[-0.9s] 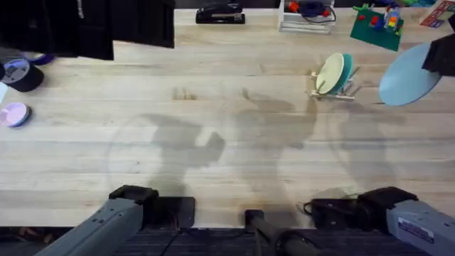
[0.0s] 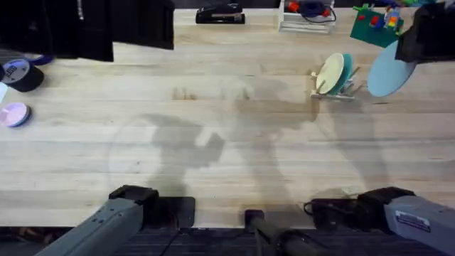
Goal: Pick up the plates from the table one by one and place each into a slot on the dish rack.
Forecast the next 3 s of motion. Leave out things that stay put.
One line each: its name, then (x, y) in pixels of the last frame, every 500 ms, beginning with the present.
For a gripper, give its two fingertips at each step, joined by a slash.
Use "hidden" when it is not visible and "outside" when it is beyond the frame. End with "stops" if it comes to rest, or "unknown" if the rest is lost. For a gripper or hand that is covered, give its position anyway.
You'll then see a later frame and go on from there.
light blue plate: (392, 67) (388, 64) (384, 62) (376, 64) (368, 67) (362, 68) (356, 70)
robot's right gripper: (416, 56)/(416, 56) (425, 46)/(425, 46) (403, 51)/(403, 51) (391, 51)/(391, 51) (382, 53)/(382, 53) (376, 54)/(376, 54) (373, 54)/(373, 54)

